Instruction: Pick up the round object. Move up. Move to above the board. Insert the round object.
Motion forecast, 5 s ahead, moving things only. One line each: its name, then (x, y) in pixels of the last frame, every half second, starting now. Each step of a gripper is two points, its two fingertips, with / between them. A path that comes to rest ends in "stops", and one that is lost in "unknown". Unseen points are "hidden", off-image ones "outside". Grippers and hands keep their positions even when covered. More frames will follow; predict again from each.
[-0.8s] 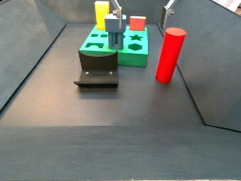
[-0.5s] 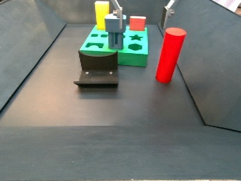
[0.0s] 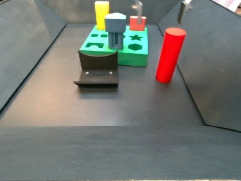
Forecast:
red cylinder: (170, 55) (170, 55) (170, 55) (171, 55) (172, 55) (173, 53) (175, 50) (178, 39) (182, 23) (182, 11) (180, 2)
gripper: (141, 23)/(176, 23) (160, 28)/(192, 28) (160, 37)/(190, 37) (160, 46)/(189, 46) (167, 48)/(180, 48) (168, 47)/(180, 47) (170, 48)/(183, 47) (173, 31)/(187, 31) (176, 12)/(191, 12) outside outside

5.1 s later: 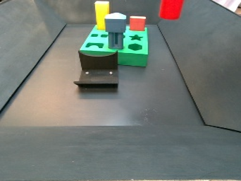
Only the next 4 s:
red cylinder: (179, 0) hidden hidden hidden hidden (118, 15) (118, 16) (120, 17) (122, 22)
gripper: outside outside outside outside outside (112, 2)/(123, 2) (112, 7)/(122, 7) (114, 8)/(124, 8) (117, 18)/(127, 19)

